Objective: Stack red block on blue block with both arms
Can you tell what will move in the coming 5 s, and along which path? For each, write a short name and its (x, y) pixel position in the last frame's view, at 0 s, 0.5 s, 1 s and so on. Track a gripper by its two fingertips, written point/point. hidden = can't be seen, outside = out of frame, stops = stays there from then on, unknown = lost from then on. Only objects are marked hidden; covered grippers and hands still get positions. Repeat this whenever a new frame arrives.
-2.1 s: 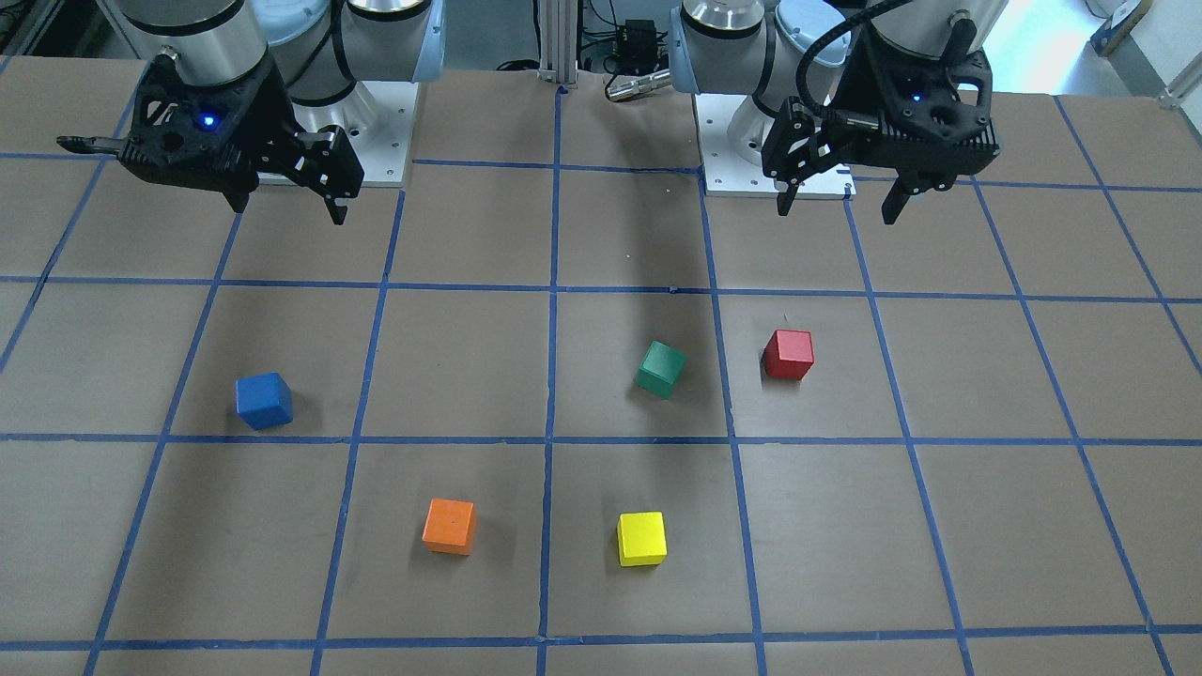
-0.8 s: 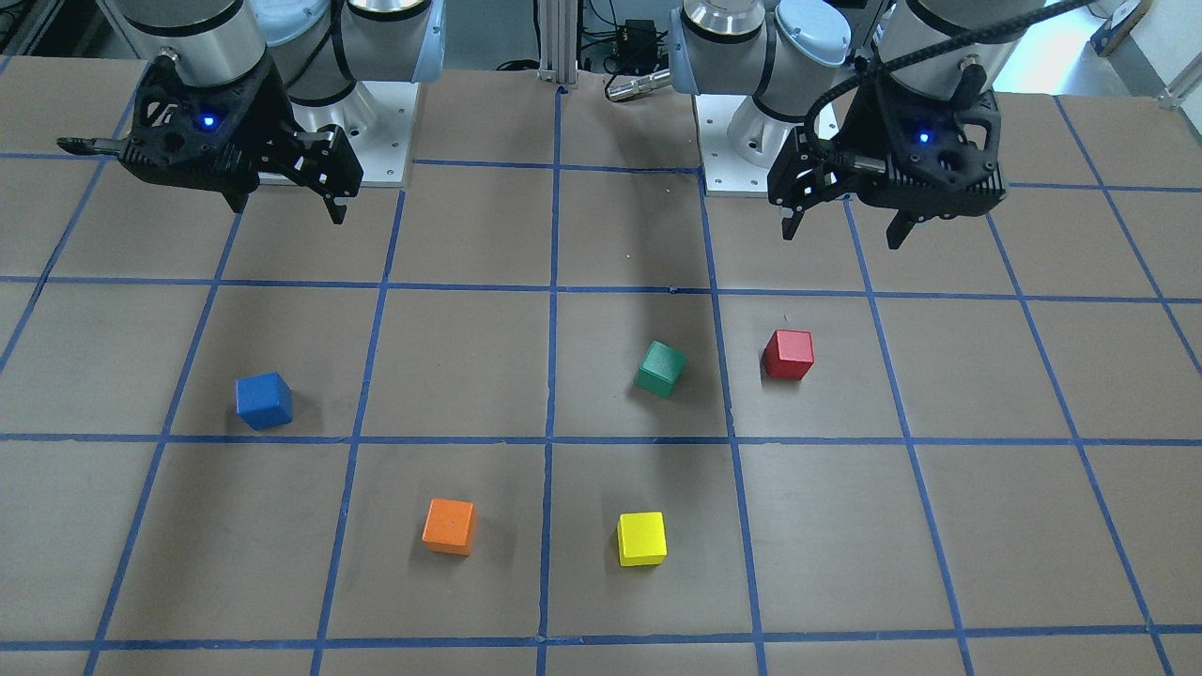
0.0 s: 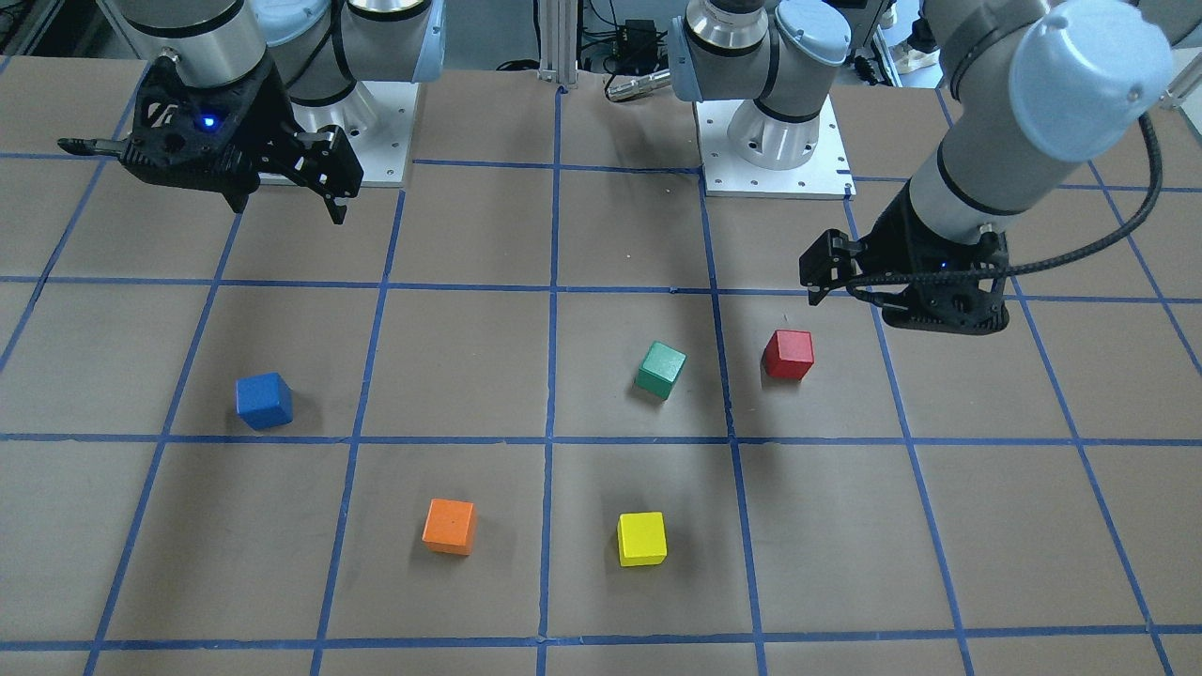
red block: (789, 355) (789, 355) (790, 356) (794, 358) (797, 360) (752, 381) (675, 404) (569, 418) (555, 427) (547, 434) (547, 434)
robot's left gripper: (895, 310)/(813, 303) (864, 327)/(794, 318) (837, 345)/(774, 339) (829, 351)/(769, 347) (813, 353)/(777, 351) (811, 373)/(771, 370) (675, 393)/(631, 389) (579, 413)/(537, 409) (567, 420)/(527, 416) (590, 429)/(520, 421) (676, 394)/(592, 381)
robot's right gripper: (340, 218)/(249, 208) (340, 218)/(250, 208) (342, 218)/(252, 208) (343, 218)/(252, 207) (340, 218)/(249, 208) (335, 219)/(244, 207) (335, 220)/(244, 208) (326, 224)/(234, 210) (299, 234)/(203, 216) (291, 238)/(194, 222) (290, 264)/(194, 248)

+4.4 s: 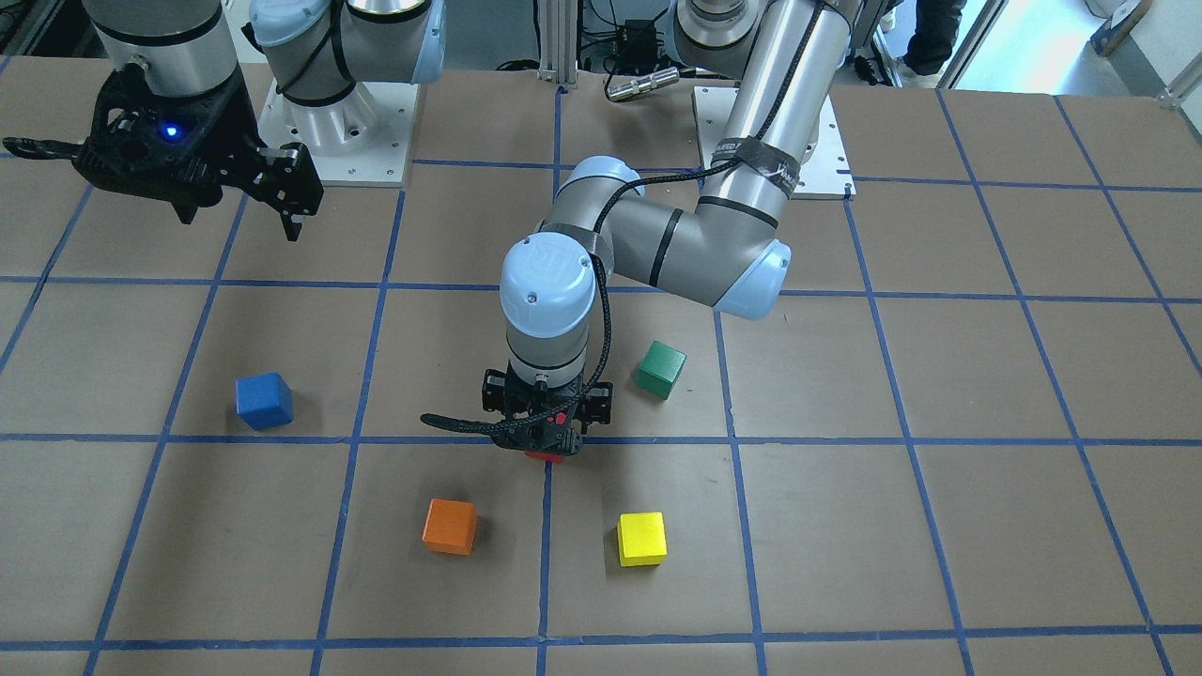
red block: (547, 434) (547, 434) (547, 434) (547, 434) (547, 434) (546, 435) (545, 437) (545, 439) (535, 433) (524, 426) (401, 392)
robot's left gripper: (581, 427)/(519, 420) (639, 411)/(560, 399) (775, 314)/(683, 301) (876, 224)/(779, 216) (885, 258)/(790, 254) (895, 250)/(798, 246) (885, 251)/(790, 246) stops
robot's right gripper: (293, 235)/(197, 219) (285, 254)/(188, 238) (308, 306)/(222, 285) (400, 383)/(321, 370) (512, 424)/(439, 407) (570, 444)/(501, 429) (574, 450)/(508, 435) (577, 442)/(517, 428) (570, 429)/(532, 420) (548, 420)/(507, 410) (421, 381)/(374, 373)

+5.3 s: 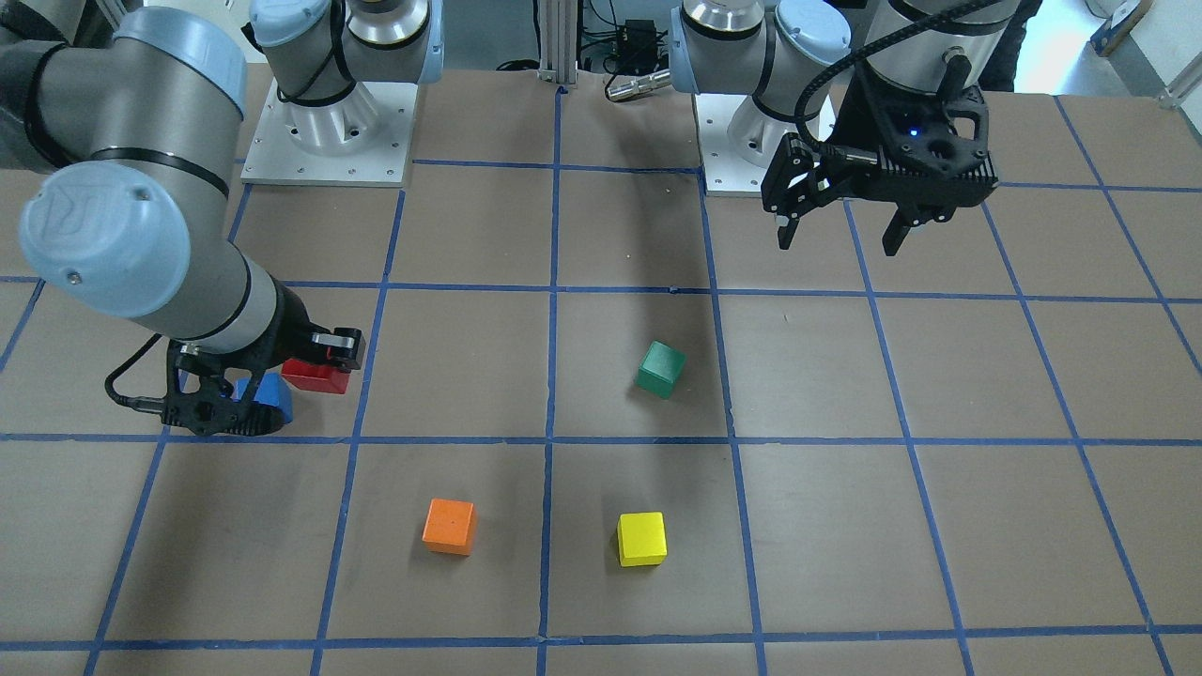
red block: (316, 368) (271, 362) (260, 372) (250, 383) (240, 392) stops
robot's right gripper: (342, 360)/(294, 355) (291, 355)/(242, 359) (258, 376)/(210, 386) (261, 381)/(215, 391) (265, 382)/(220, 391) (267, 379)/(223, 388) (267, 379)/(222, 387) (269, 380)/(225, 388) (267, 383)/(223, 392) (273, 381)/(213, 392) (267, 380)/(193, 392)

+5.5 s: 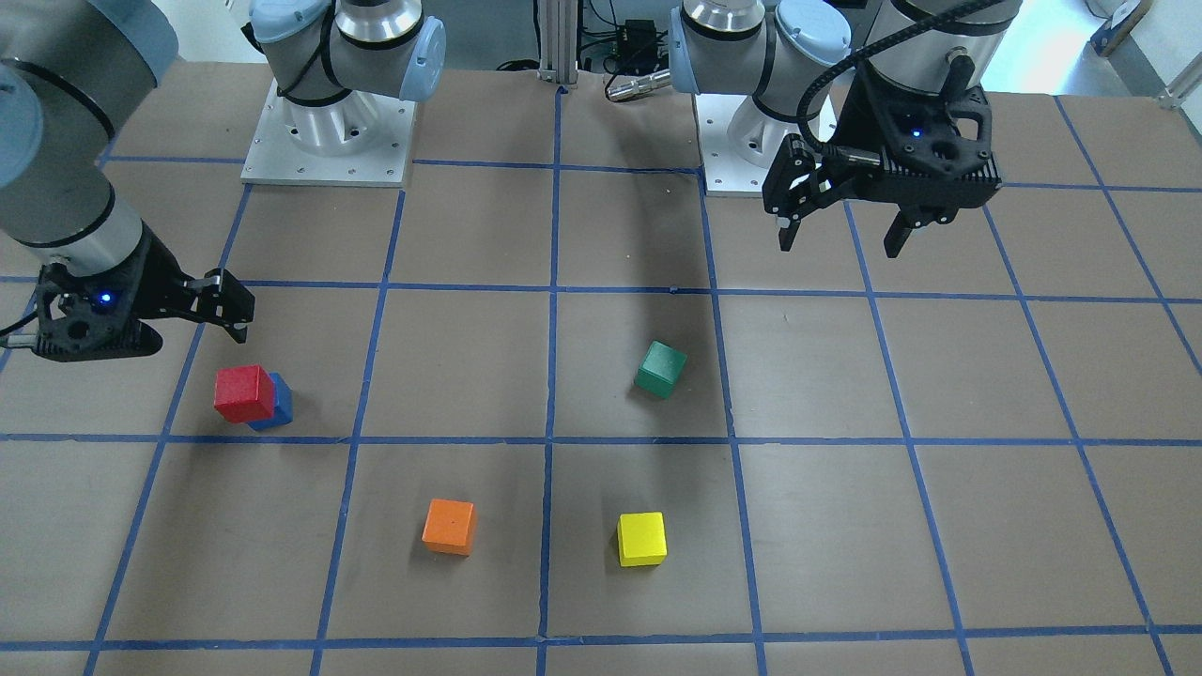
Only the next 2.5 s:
robot's right gripper: (243, 341)/(158, 349) (264, 272)/(174, 270) (331, 250)/(241, 247) (347, 234)/(258, 225) (342, 220)/(251, 210) (342, 219)/(252, 208)

